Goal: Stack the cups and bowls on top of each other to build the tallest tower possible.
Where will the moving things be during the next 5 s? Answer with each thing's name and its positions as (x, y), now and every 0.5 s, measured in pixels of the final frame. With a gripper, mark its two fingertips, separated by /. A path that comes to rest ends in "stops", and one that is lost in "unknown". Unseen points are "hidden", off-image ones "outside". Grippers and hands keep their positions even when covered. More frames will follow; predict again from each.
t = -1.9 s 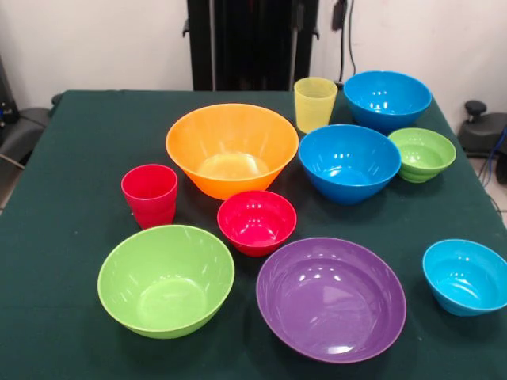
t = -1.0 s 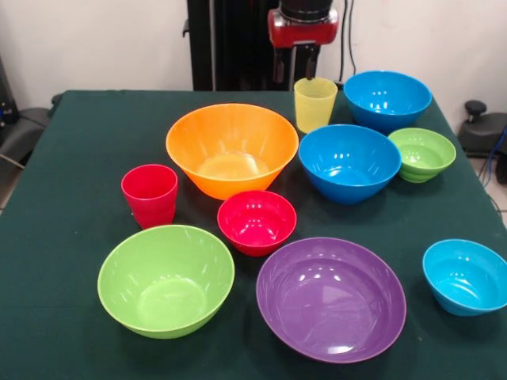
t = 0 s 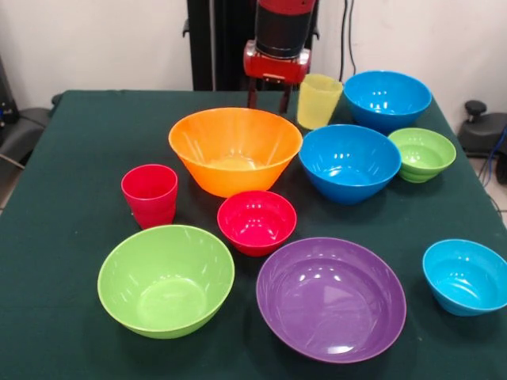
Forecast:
gripper: (283, 114)/(260, 110) (277, 127)/(256, 121) (278, 130)/(256, 124) (273, 115)/(251, 108) (260, 95)/(238, 87) (266, 97)/(243, 90) (262, 109)/(242, 98) (240, 113)/(221, 101) (227, 124)/(208, 112) (218, 128)/(199, 116) (210, 130)/(192, 118)

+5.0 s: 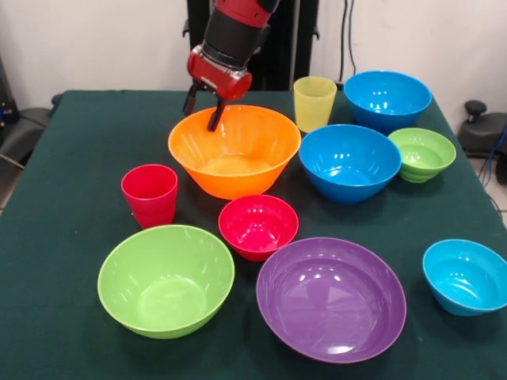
large orange bowl: (234, 150) (233, 150) (225, 143) (224, 138) (221, 145) (220, 153) (219, 155) (219, 155) (219, 155) (232, 154) (233, 158)
gripper: (210, 130)/(192, 118) (211, 130)/(193, 118) (212, 132)/(195, 121) (214, 135)/(198, 124) (217, 136)/(201, 124) (231, 128)/(214, 117) (234, 124)/(217, 112) (235, 127)/(218, 116) (235, 130)/(218, 119) (226, 129)/(219, 125) (225, 131)/(218, 127)

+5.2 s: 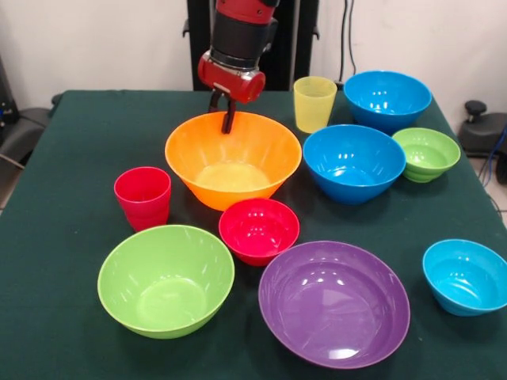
large orange bowl: (233, 160) (236, 156) (244, 153) (257, 149) (271, 136) (282, 114) (299, 101) (299, 100) (275, 106) (257, 116) (248, 122)
small red bowl: (259, 231) (259, 232) (257, 236) (255, 243) stops
blue bowl: (354, 163) (355, 163) (358, 163) (366, 163) stops
small green bowl: (425, 154) (425, 154) (428, 153) (435, 152) stops
gripper: (224, 132)/(218, 129) (227, 129)/(221, 126) (234, 116)/(230, 115) (235, 115)/(233, 115) (217, 110)/(217, 110) (216, 89)/(216, 89) (240, 83)/(240, 83) (237, 86)/(237, 86) (213, 96)/(213, 96) (196, 109)/(196, 109) (188, 117)/(188, 117)

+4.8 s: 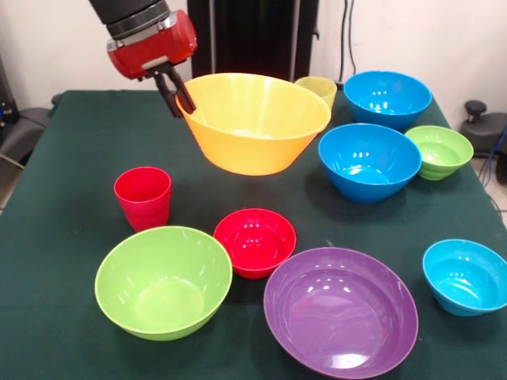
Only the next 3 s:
large orange bowl: (252, 121) (239, 125) (222, 133) (210, 139) (202, 142) (189, 149) (181, 172)
gripper: (190, 115)/(190, 115) (179, 122)/(179, 122) (160, 134)/(160, 134) (147, 145)/(147, 145) (138, 149)/(138, 149) (125, 157)/(125, 157) (114, 178)/(114, 178)

